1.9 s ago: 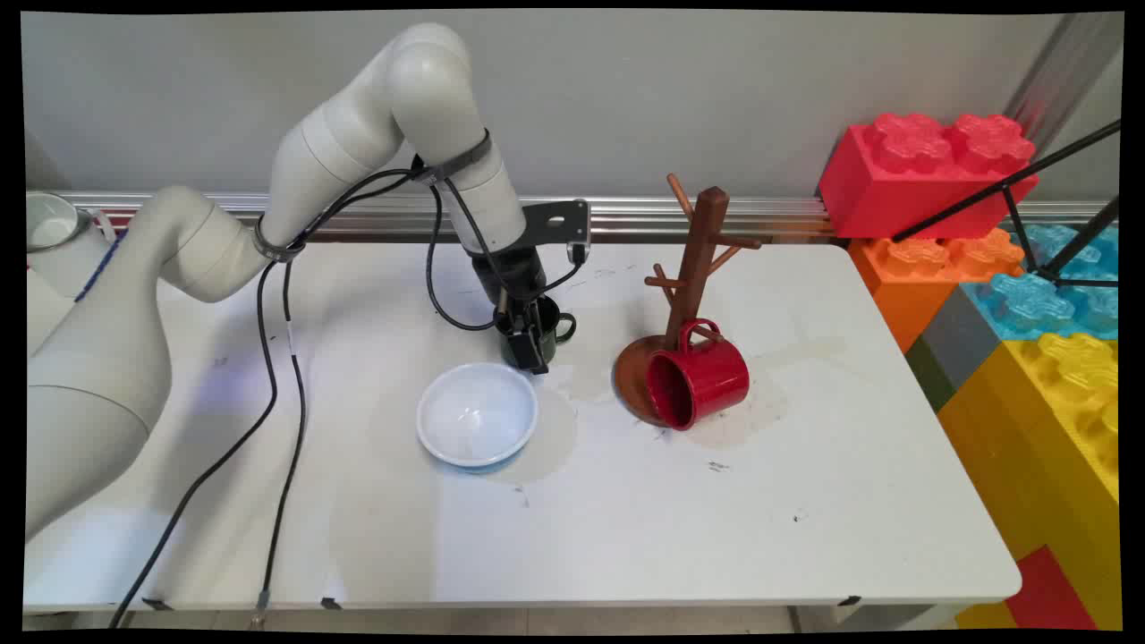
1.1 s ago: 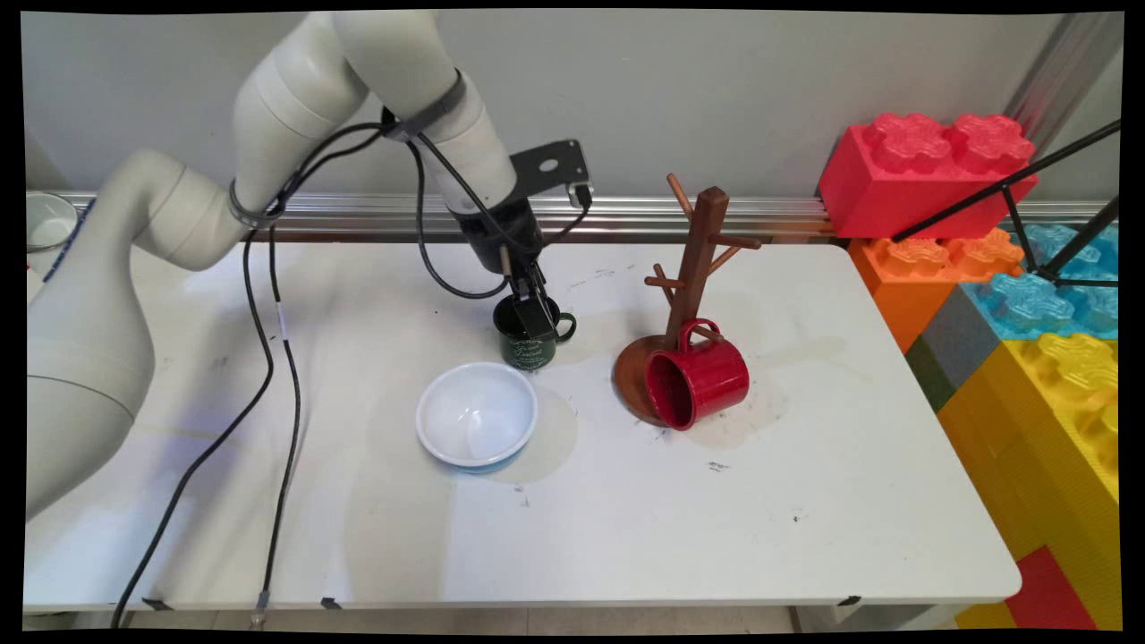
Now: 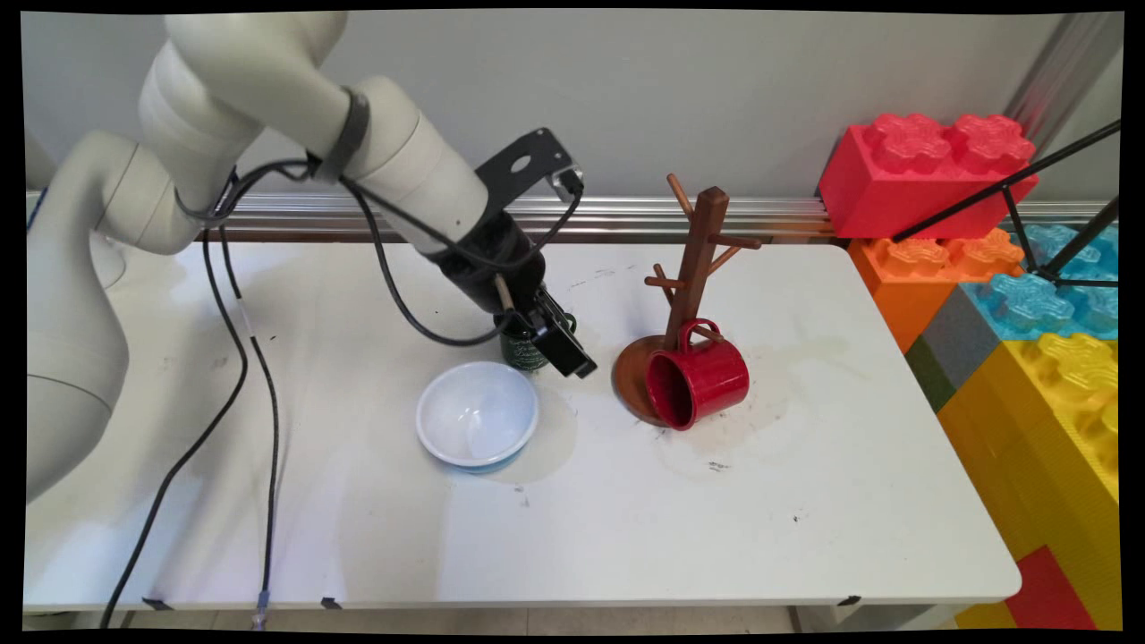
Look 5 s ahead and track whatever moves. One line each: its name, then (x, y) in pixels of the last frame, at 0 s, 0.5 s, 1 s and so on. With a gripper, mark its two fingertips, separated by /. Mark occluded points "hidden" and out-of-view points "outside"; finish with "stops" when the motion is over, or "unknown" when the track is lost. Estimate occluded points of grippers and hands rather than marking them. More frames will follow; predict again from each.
black robot gripper: (585, 372)/(574, 324) (612, 405)/(599, 354) (639, 420)/(624, 368) (666, 420)/(650, 370) (688, 419)/(669, 369) (709, 417)/(689, 367) (726, 411)/(703, 364) (738, 401)/(713, 361) (733, 390)/(714, 371) (723, 387)/(710, 375) (712, 385)/(707, 377)

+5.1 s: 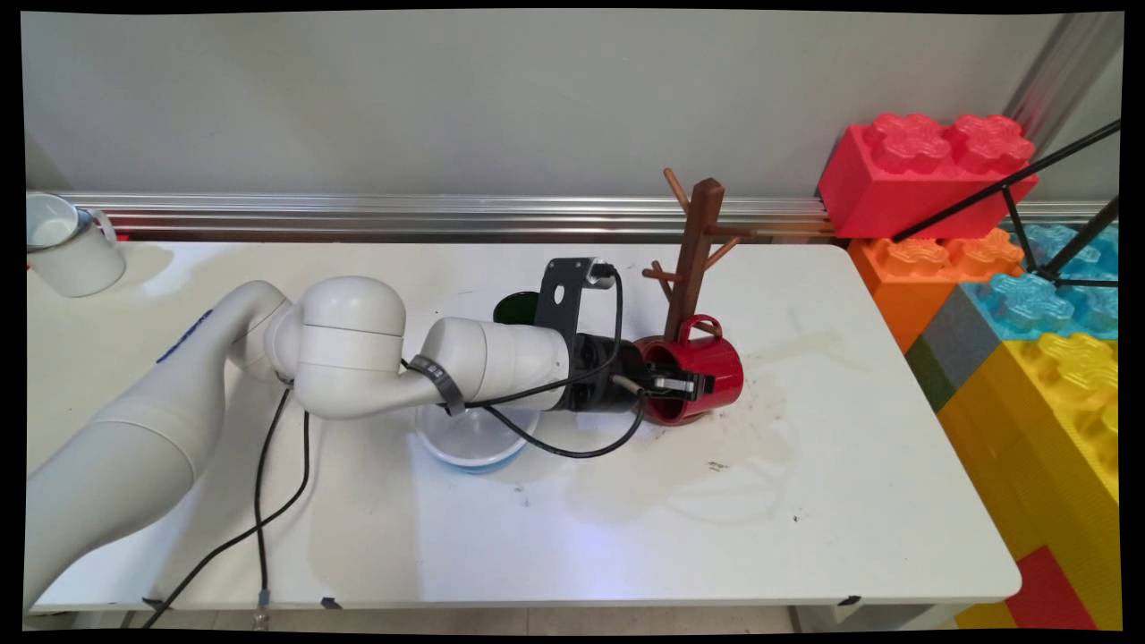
red mug: (691, 376) (716, 372) (737, 376) (725, 394) (713, 411) (697, 425) (675, 435) (651, 445) (623, 453) (602, 460) (599, 465)
black robot gripper: (712, 385)/(707, 377) (736, 381)/(731, 374) (755, 384)/(750, 377) (745, 405)/(740, 397) (735, 425)/(730, 417) (721, 441)/(716, 433) (702, 451)/(696, 444) (680, 463)/(675, 456) (654, 478)/(649, 470) (634, 492)/(629, 483) (631, 500)/(625, 491)

